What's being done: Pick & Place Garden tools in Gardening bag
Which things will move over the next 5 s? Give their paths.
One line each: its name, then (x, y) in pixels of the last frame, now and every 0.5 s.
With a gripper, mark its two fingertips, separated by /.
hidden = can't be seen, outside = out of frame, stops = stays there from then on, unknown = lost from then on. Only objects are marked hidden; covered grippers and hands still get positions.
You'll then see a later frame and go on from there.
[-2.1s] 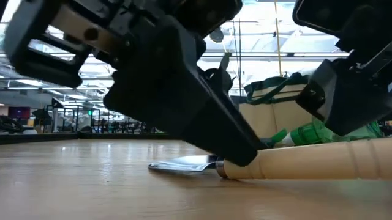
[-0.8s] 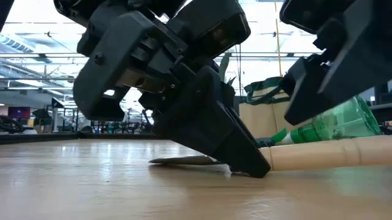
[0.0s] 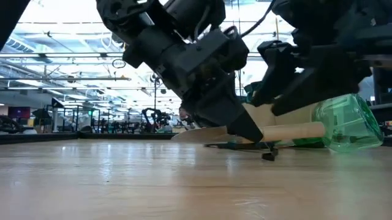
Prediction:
wooden-handled trowel: (251, 133) (250, 126) (247, 120) (247, 120) (248, 121) (251, 101) (254, 74) (258, 58) (264, 56) (270, 54) (285, 63)
robot's left gripper: (256, 138)/(258, 135) (259, 129)/(262, 126) (262, 121)/(265, 117) (261, 122)/(266, 117) (260, 123)/(267, 116) (255, 96)/(262, 88) (227, 80)/(232, 74) (210, 52)/(215, 47) (200, 57)/(205, 54) (188, 54)/(192, 52) (186, 56)/(190, 54)
robot's right gripper: (273, 107)/(257, 101) (278, 128)/(265, 120) (272, 123)/(266, 119) (272, 123)/(268, 121) (276, 125)/(272, 123) (281, 125)/(277, 125) (273, 81)/(271, 83) (269, 64)/(268, 66) (264, 58)/(265, 60) (272, 58)/(274, 59) (292, 67)/(294, 68)

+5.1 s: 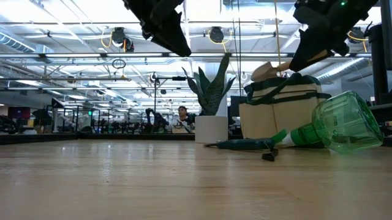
wooden-handled trowel: (289, 65) (283, 76) hidden hidden hidden hidden hidden hidden hidden hidden hidden
robot's left gripper: (186, 56)/(190, 54) (186, 55)/(191, 54) (188, 54)/(192, 52) (188, 54)/(193, 52) (188, 54)/(192, 52) (188, 54)/(192, 52) (188, 54)/(192, 52) (188, 54)/(192, 52) (173, 66)/(178, 64) (159, 58)/(163, 55) (148, 34)/(152, 29)
robot's right gripper: (291, 66)/(294, 68) (284, 79)/(287, 80) (282, 92)/(285, 93) (282, 98)/(284, 99) (280, 102)/(282, 103) (281, 111)/(284, 112) (277, 109)/(282, 110) (276, 92)/(280, 95) (265, 67)/(267, 72) (258, 57)/(259, 62) (246, 58)/(246, 65)

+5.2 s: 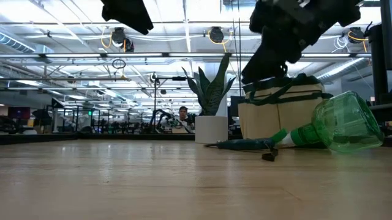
robot's right gripper: (244, 75)/(245, 81) (254, 108)/(255, 110) (265, 112)/(265, 114) (261, 70)/(258, 78) outside/(237, 8) (243, 73)/(237, 83) (252, 124)/(252, 124) (251, 126)/(251, 125) (249, 140)/(250, 139) (249, 147)/(250, 145) (244, 142)/(244, 141)

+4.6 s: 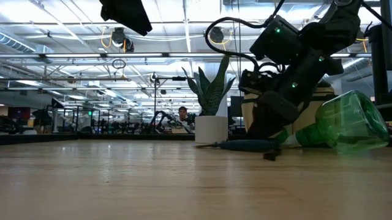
dark green pruning shears: (242, 145) (251, 142) (248, 86) (250, 52) (251, 35) (251, 36) (254, 46) (259, 50) (264, 61) (270, 71) hidden
robot's right gripper: (249, 147)/(250, 145) (244, 137)/(244, 137) (241, 77)/(241, 77) (250, 48)/(251, 48) (256, 31)/(257, 30) (258, 38)/(259, 37) (260, 42)/(261, 41) (266, 47)/(267, 45) (272, 60)/(273, 59) (280, 68)/(281, 67) (288, 82)/(289, 81)

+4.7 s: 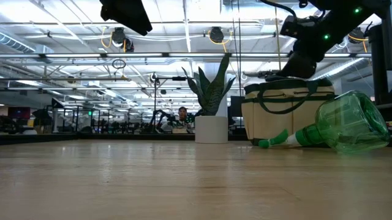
beige and green gardening bag: (288, 112) (290, 112) (292, 112) (299, 112) (299, 112) (299, 112) (297, 112) (294, 112) (293, 111) (293, 111) (298, 112)
robot's right gripper: (281, 72)/(282, 70) (297, 87)/(297, 85) (300, 93)/(300, 92) (301, 98)/(301, 96) (297, 103)/(297, 99) (290, 100)/(291, 97) (286, 98)/(287, 94) (268, 82)/(270, 79) (256, 66)/(259, 64) (265, 35)/(259, 42) (289, 74)/(279, 82)

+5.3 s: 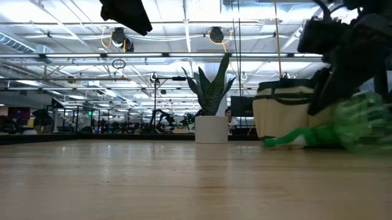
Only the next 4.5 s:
green spray bottle: (350, 127) (380, 130) (384, 131) (386, 131) (386, 132) (386, 132) (386, 133) (385, 132) (382, 131) (380, 131)
beige and green gardening bag: (303, 112) (315, 112) stops
robot's left gripper: (148, 35)/(152, 31) (148, 35)/(152, 31) (148, 35)/(152, 31) (148, 35)/(152, 31) (149, 38)/(153, 35) (154, 42)/(158, 39) (164, 42)/(170, 38) (166, 46)/(172, 42) stops
robot's right gripper: (318, 101)/(310, 109) outside/(366, 113) (380, 68)/(350, 93) (354, 111)/(344, 121) (367, 134)/(348, 136) (360, 140)/(347, 140) (372, 145)/(359, 144) (372, 114)/(359, 116) outside/(390, 126) (388, 141)/(378, 138)

